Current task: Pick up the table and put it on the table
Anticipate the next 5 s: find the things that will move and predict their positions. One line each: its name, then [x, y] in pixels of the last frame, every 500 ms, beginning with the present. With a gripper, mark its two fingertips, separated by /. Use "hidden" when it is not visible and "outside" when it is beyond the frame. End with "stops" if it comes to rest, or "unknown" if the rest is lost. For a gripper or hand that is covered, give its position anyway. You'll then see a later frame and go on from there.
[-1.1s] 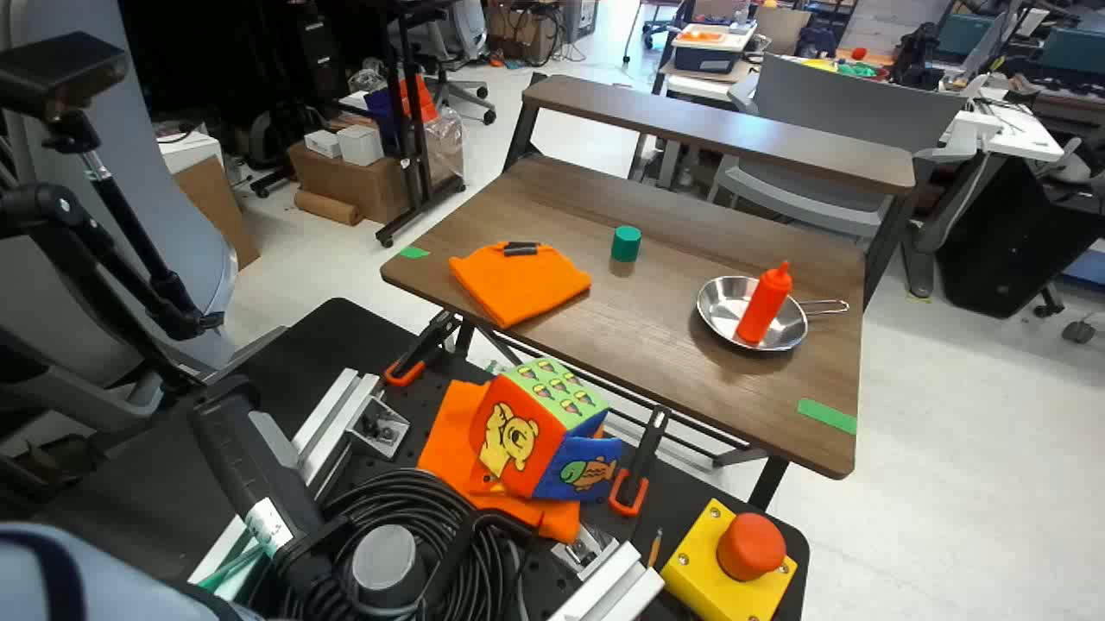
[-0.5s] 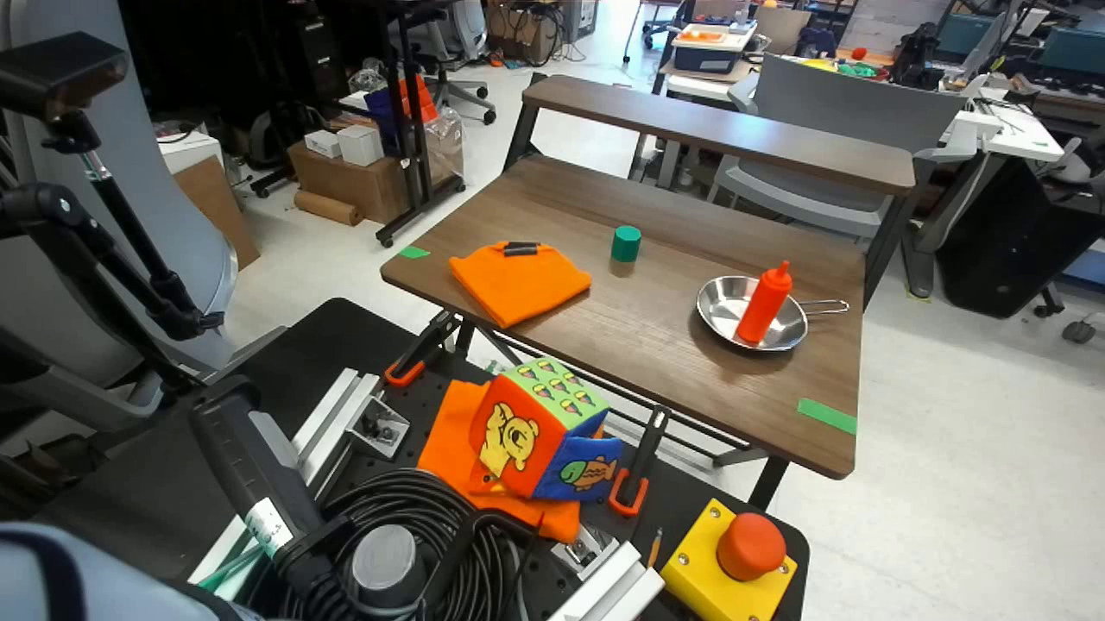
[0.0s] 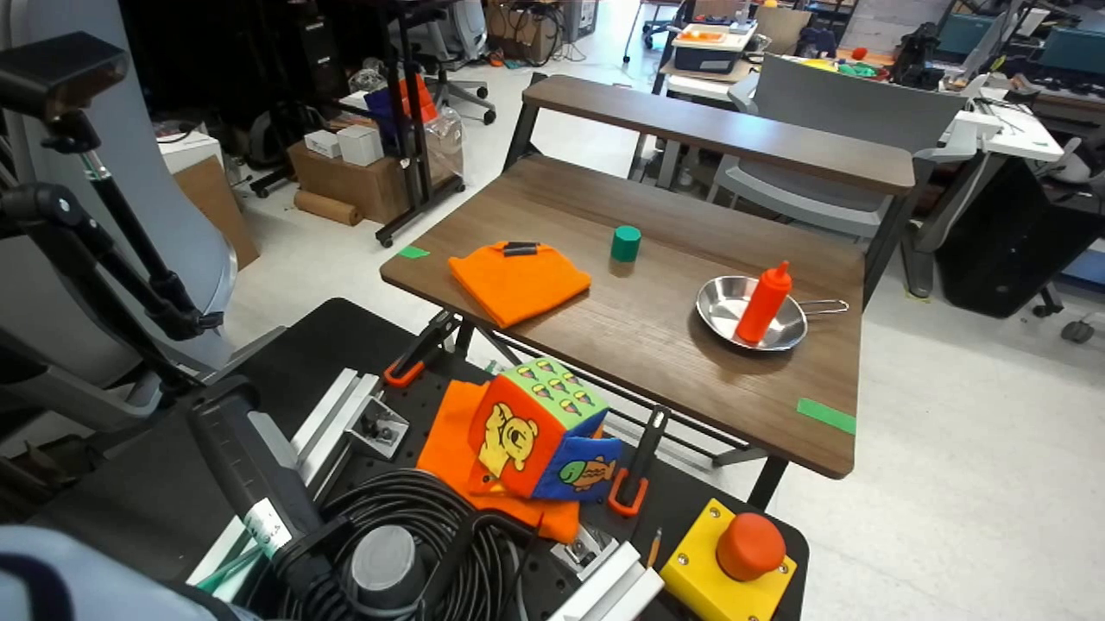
red squeeze bottle: [763, 305] [763, 305] [763, 305] [763, 305] [763, 305] [763, 305] [763, 305] [764, 304] [771, 279] [766, 191] [739, 208]
black robot gripper: outside outside [827, 148]/[960, 231] [801, 165]/[911, 224] [776, 194]/[867, 237] [756, 232]/[834, 267] [736, 269]/[801, 297] [746, 292]/[778, 308] [752, 271]/[787, 284] [747, 186]/[782, 196] [720, 202]/[755, 213]

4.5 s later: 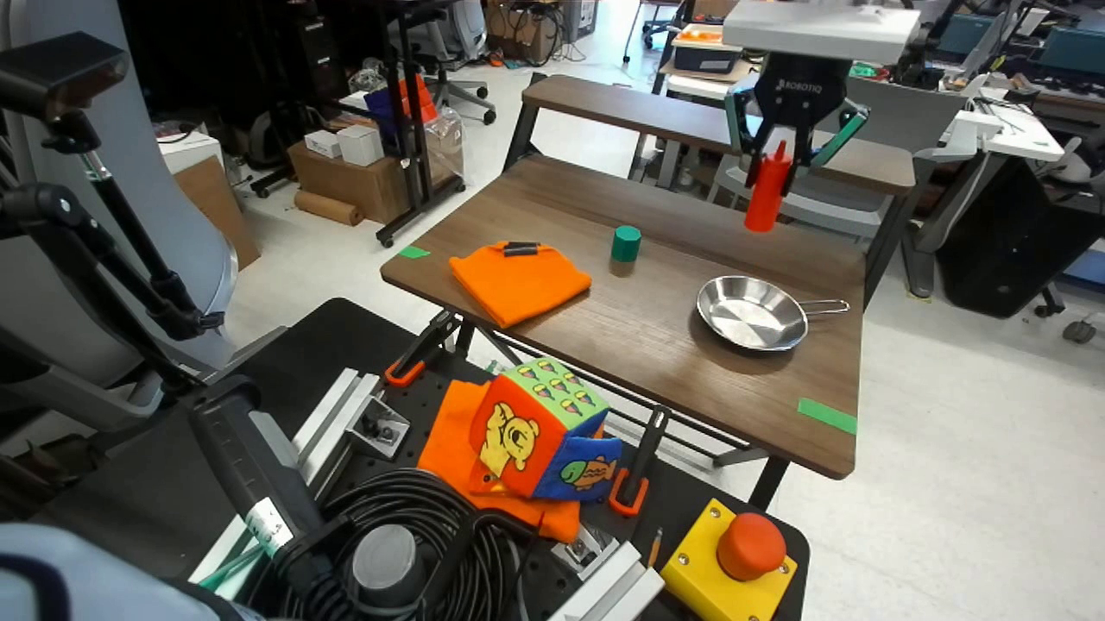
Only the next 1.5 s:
red squeeze bottle: [768, 190] [741, 207] [714, 224] [689, 240]
black robot gripper: [749, 185]/[784, 195] [722, 201]/[757, 212] [695, 217]/[730, 229] [670, 233]/[704, 245]

